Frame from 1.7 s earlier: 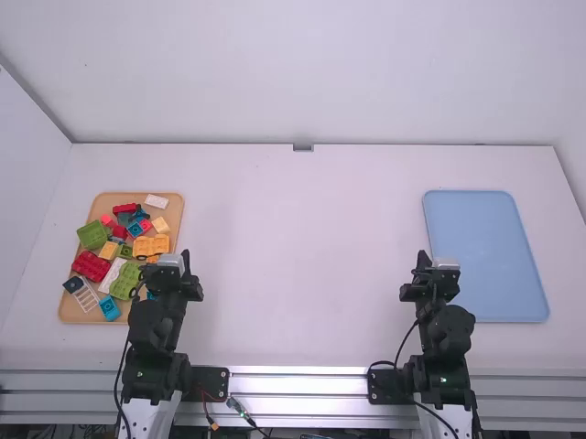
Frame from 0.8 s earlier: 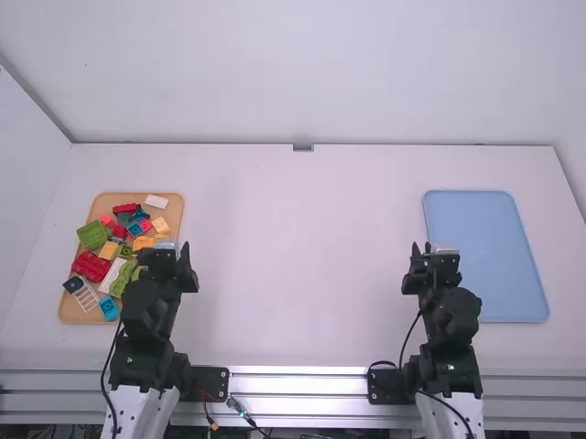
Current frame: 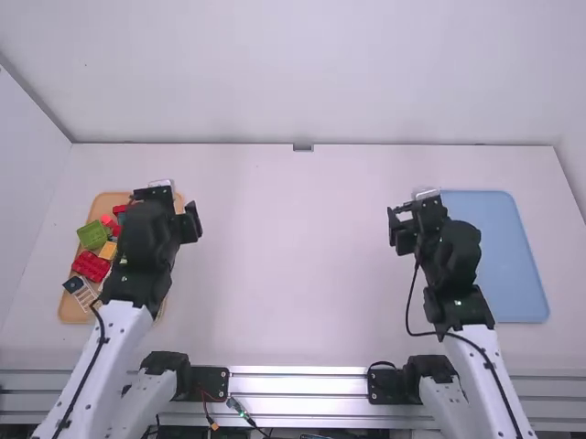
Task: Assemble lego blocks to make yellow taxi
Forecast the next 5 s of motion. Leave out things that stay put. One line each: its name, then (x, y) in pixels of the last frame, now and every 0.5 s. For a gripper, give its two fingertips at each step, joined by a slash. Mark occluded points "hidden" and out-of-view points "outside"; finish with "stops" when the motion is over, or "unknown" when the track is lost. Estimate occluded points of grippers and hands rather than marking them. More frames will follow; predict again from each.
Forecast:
robot's left gripper: (164, 207)/(194, 203) (143, 204)/(176, 186) (143, 241)/(162, 210) (145, 249)/(158, 217) (152, 252)/(161, 226) (157, 257)/(163, 233) (158, 261)/(163, 239) (157, 264)/(161, 241) (155, 266)/(162, 236) (152, 257)/(158, 229) (159, 262)/(166, 235)
robot's right gripper: (389, 208)/(419, 199) (372, 189)/(409, 175) (365, 184)/(404, 167) (359, 183)/(398, 164) stops

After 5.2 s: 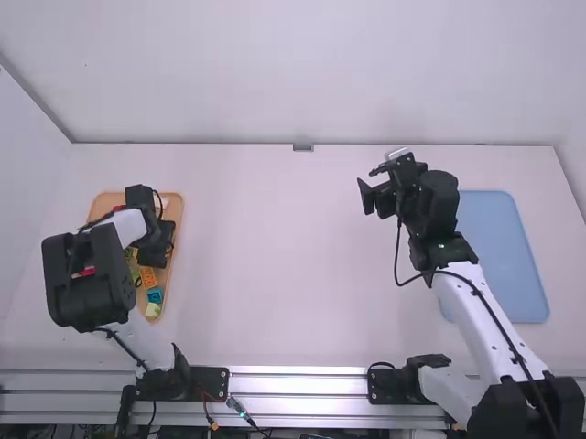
orange wheeled car base: (154, 248) (152, 246) (150, 245) (170, 220) (279, 227) (299, 281) (297, 284) stops
robot's left gripper: (160, 263)/(167, 237) (158, 260)/(163, 241) (155, 261)/(163, 242) (170, 226)/(187, 213) (261, 234)/(278, 247) (286, 270)/(287, 291) (285, 268)/(283, 303) (272, 240)/(279, 274) (181, 203)/(215, 218) (153, 209)/(191, 204) (139, 229)/(171, 212)
robot's right gripper: (359, 180)/(398, 162) (359, 179)/(398, 162) (359, 179)/(398, 163) (349, 179)/(388, 160) (347, 179)/(386, 160) (363, 185)/(402, 171) (355, 188)/(395, 172) (355, 188)/(394, 171) (355, 186)/(394, 170) stops

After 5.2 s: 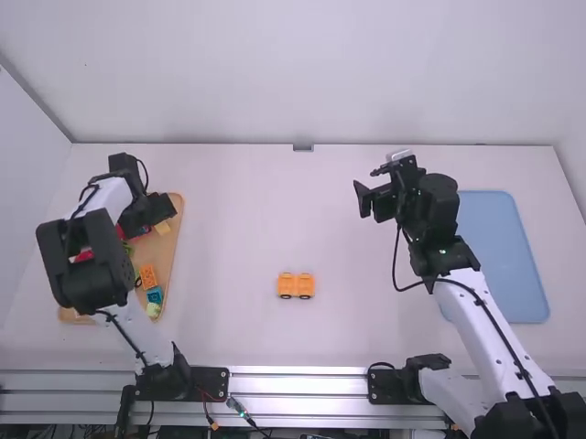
pale yellow brick: (160, 226) (161, 227) (162, 227) (162, 228) (160, 231) hidden hidden hidden (257, 284) stops
robot's left gripper: (142, 231)/(171, 215) (147, 231)/(169, 218) (151, 233)/(169, 223) (156, 232)/(166, 226) (155, 235)/(165, 230) (188, 220)/(199, 220) (246, 262)/(247, 272) (255, 277)/(253, 287) (257, 275)/(254, 291) (259, 262)/(254, 296) (266, 259)/(262, 294)

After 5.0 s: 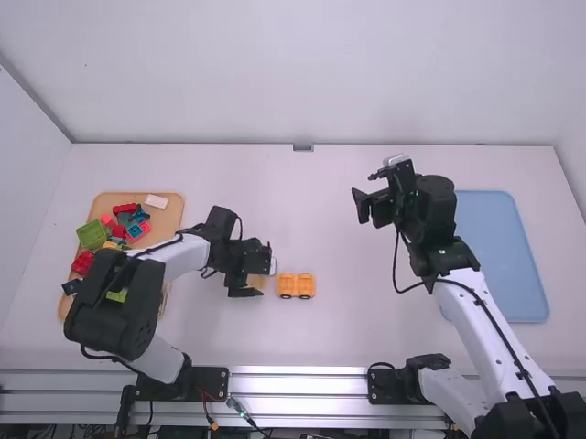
pale yellow brick: (257, 283) (258, 283) (259, 283) (260, 282) (263, 277) (265, 271) (269, 269) (274, 270) (277, 270) (278, 271) (284, 274)
robot's left gripper: (266, 259)/(262, 294) (261, 263)/(259, 298) (262, 266)/(258, 302) (261, 275)/(259, 291) (261, 277)/(260, 288) (263, 264)/(264, 274) (276, 269)/(276, 279) (281, 270)/(280, 281) (278, 265)/(278, 275) (279, 267)/(279, 277) (288, 270)/(287, 281)
robot's right gripper: (353, 190)/(391, 174) (320, 225)/(344, 195) (313, 236)/(330, 201) (313, 236)/(331, 201) (313, 238)/(330, 202) (315, 266)/(327, 230) (313, 300)/(318, 261) (307, 298)/(308, 262) (298, 298)/(298, 263) (297, 293)/(299, 270) (297, 292)/(300, 270)

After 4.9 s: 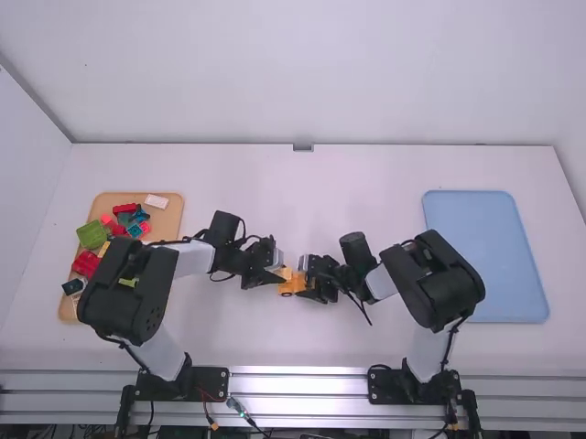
robot's left gripper: (285, 269)/(284, 279) (289, 270)/(289, 281) (289, 264)/(289, 285) (288, 256)/(290, 282) (288, 272)/(288, 272) stops

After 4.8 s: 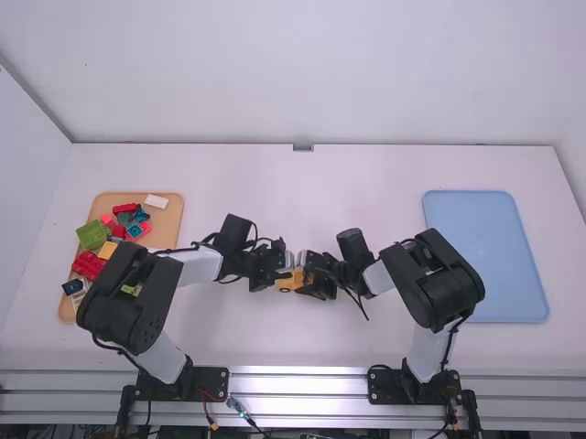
robot's left gripper: (290, 276)/(290, 276) (291, 275)/(291, 275) (282, 227)/(287, 264) (238, 202)/(265, 229) (151, 221)/(189, 222) (108, 225)/(144, 220) (95, 236)/(120, 238) (98, 244)/(118, 247) (99, 248)/(117, 250) stops
robot's right gripper: (297, 288)/(300, 269) (298, 288)/(300, 268) (297, 288)/(300, 269) (302, 289)/(309, 258) (316, 268)/(326, 232) (324, 255)/(337, 220) (328, 250)/(344, 216) stops

